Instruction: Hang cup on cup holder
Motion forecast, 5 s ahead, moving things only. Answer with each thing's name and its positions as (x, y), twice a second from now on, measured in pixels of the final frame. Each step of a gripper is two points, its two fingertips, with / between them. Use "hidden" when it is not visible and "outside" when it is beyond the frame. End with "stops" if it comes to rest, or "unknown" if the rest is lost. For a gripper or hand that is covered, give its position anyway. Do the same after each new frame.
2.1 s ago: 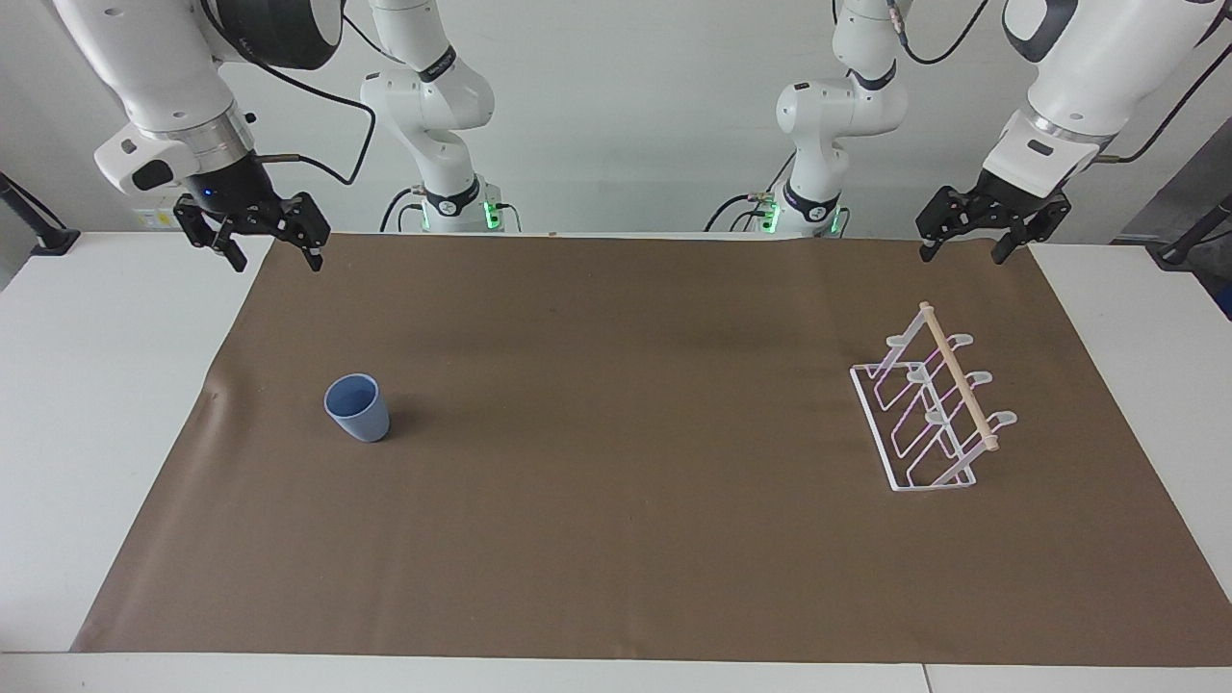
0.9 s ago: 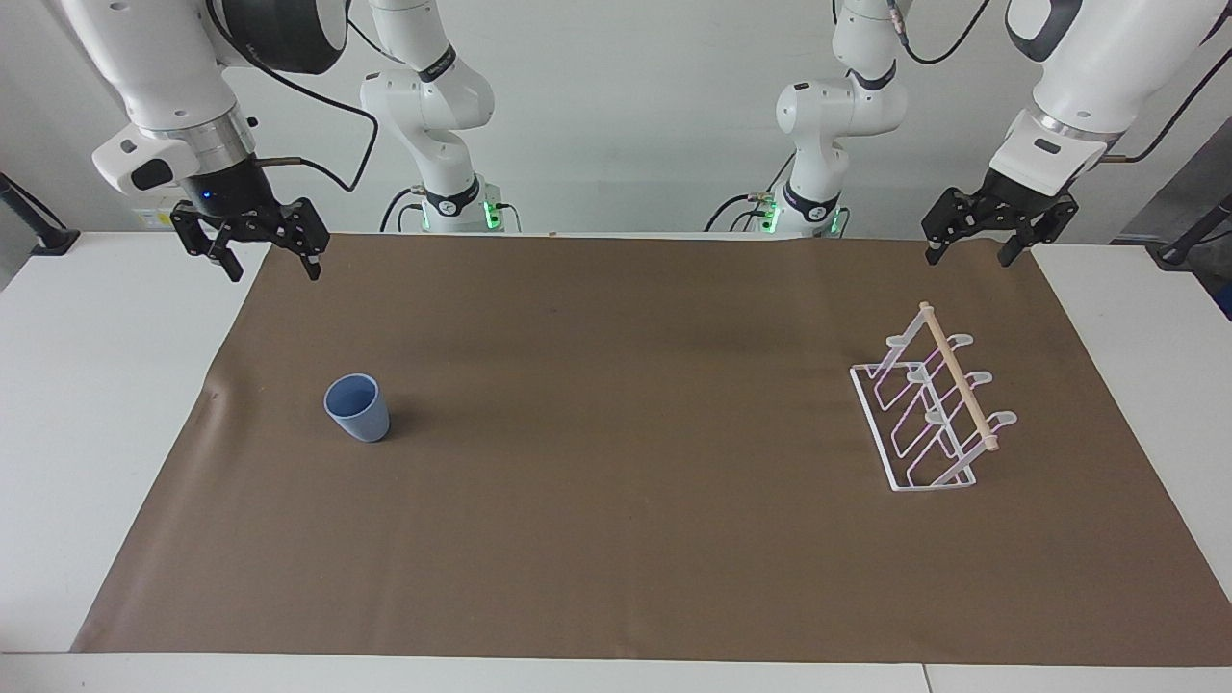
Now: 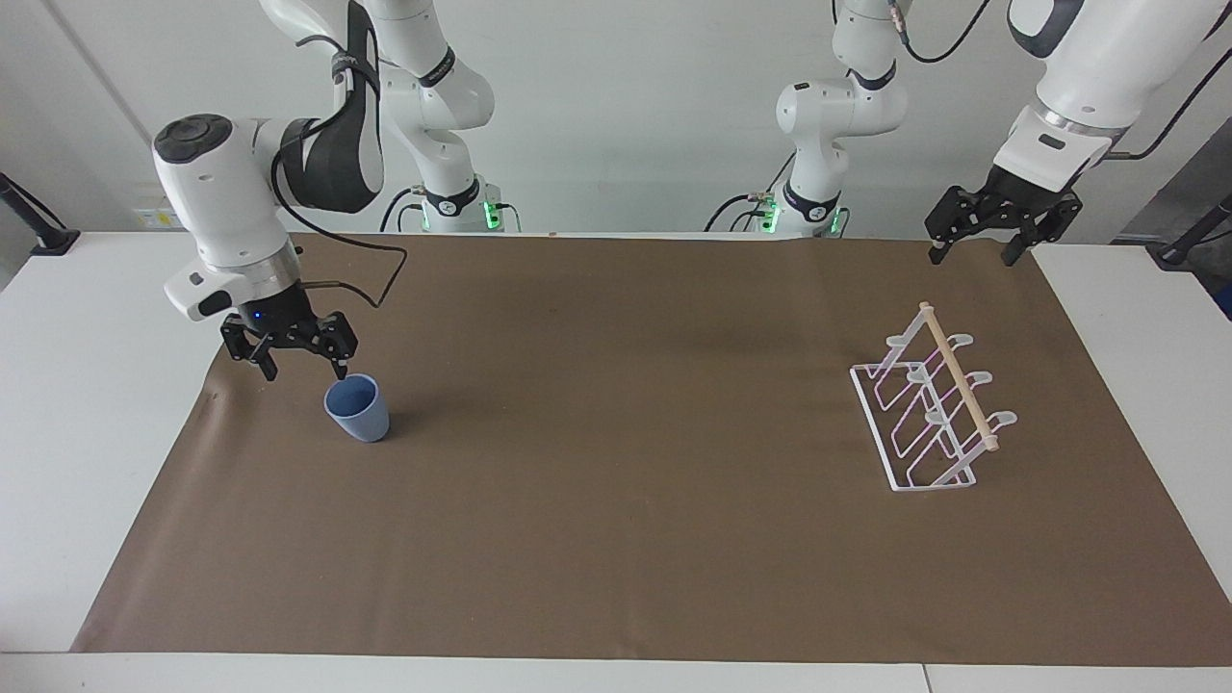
blue plastic cup: (358, 408) (358, 408) (358, 408) (358, 408) (358, 408) (359, 408) (360, 408) (362, 408) (360, 409) (365, 398) (399, 361)
robot's left gripper: (939, 258)/(1007, 259) (942, 260)/(1011, 260) (940, 260)/(1009, 261) (942, 263)/(1011, 264) (940, 264)/(1009, 265) (942, 264)/(1012, 265) (937, 264)/(1006, 266) (940, 263)/(1010, 264) (937, 261)/(1007, 265) (934, 261)/(1004, 265) (915, 254)/(978, 262)
robot's right gripper: (275, 376)/(340, 375) (296, 404)/(357, 403) (300, 404)/(358, 404) (304, 406)/(361, 406) (307, 406)/(362, 406) (323, 411)/(354, 411) (336, 412)/(344, 412) (339, 412)/(342, 412) (336, 413)/(339, 413) (341, 403)/(344, 403) (371, 376)/(374, 375)

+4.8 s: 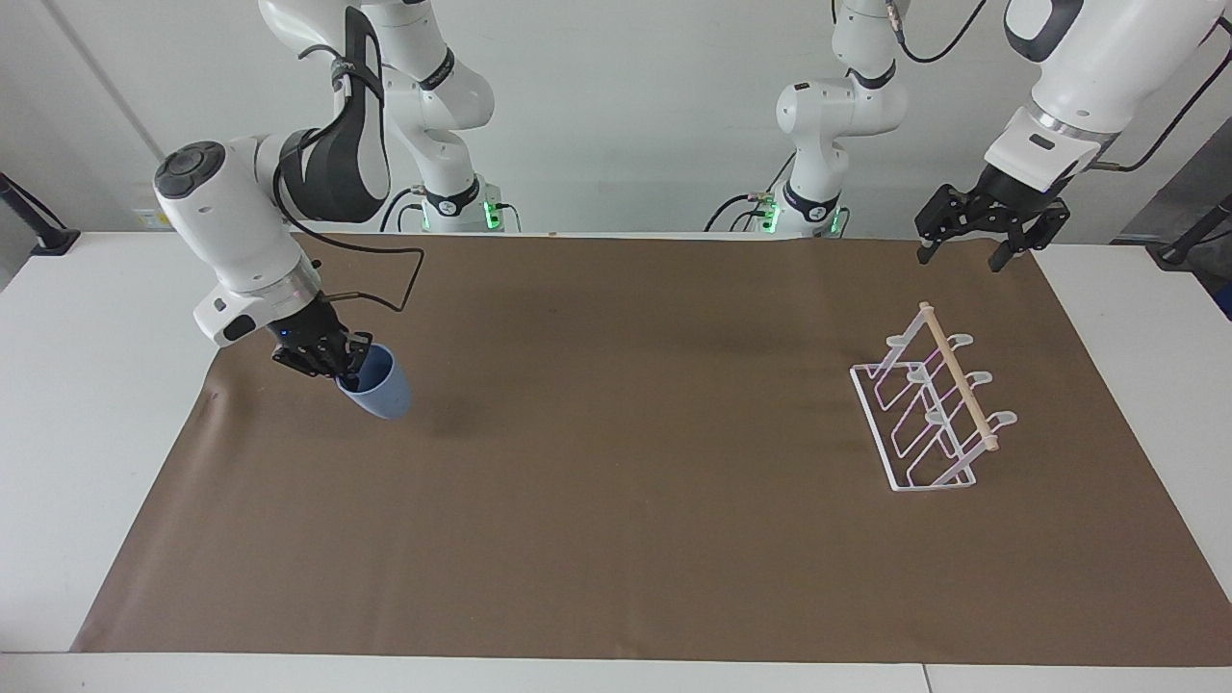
blue plastic cup: (375, 381) (445, 323) (530, 281) (590, 243) (665, 226) (726, 213) (746, 211) (747, 212) (749, 218) (777, 246) (799, 268)
robot's left gripper: (927, 258)/(994, 265) (887, 248)/(939, 253) (840, 239)/(868, 229) (834, 248)/(827, 218) (815, 264)/(786, 217) (786, 258)/(759, 208) (782, 256)/(756, 208) (775, 252)/(755, 215) (777, 254)/(758, 218) (803, 275)/(787, 243) (843, 295)/(836, 266)
robot's right gripper: (349, 388)/(352, 388) (422, 334)/(424, 333) (508, 299)/(511, 298) (565, 266)/(567, 264) (644, 248)/(647, 245) (709, 236)/(712, 233) (722, 231)/(724, 229) (720, 234)/(722, 231) (711, 238)/(736, 217) (686, 248)/(735, 206) (615, 291)/(665, 248)

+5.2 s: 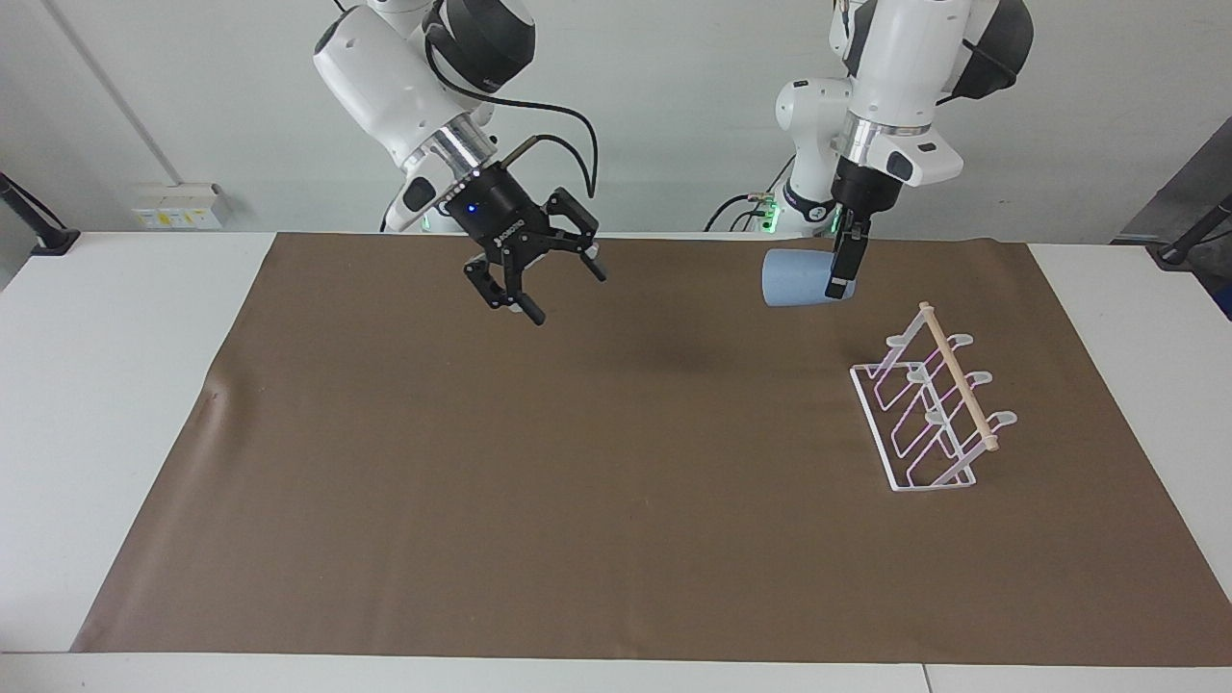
blue plastic cup: (807, 277) (873, 307) (935, 364) (959, 416) (958, 418) (954, 419) (947, 416) (932, 428) (917, 436) stops
robot's left gripper: (836, 296)/(838, 269) (897, 310)/(912, 288) (952, 365)/(974, 340) (981, 421)/(1004, 393) (976, 425)/(1000, 397) (969, 427)/(994, 400) (961, 423)/(986, 397) (959, 422)/(982, 396) (956, 420)/(987, 386) (949, 418)/(984, 387) (949, 392)/(996, 366)
robot's right gripper: (549, 318)/(606, 278) (451, 307)/(520, 276) (369, 285)/(441, 265) (334, 272)/(406, 260) (316, 274)/(386, 268) (284, 282)/(356, 280) (283, 289)/(355, 286) (290, 285)/(361, 283) (286, 284)/(356, 282) stops

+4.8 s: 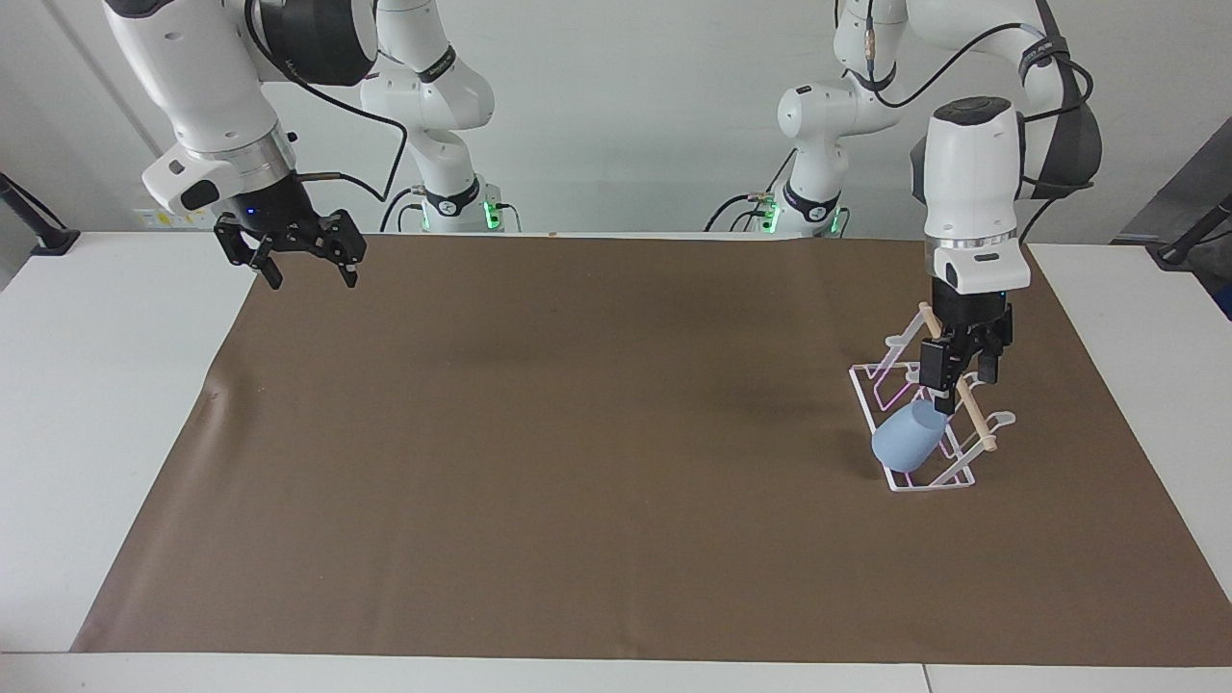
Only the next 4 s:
robot's left gripper: (951, 411)/(990, 382) (941, 353)/(998, 332) (936, 280)/(1006, 271) (933, 252)/(1002, 245) (943, 233)/(1008, 227) stops

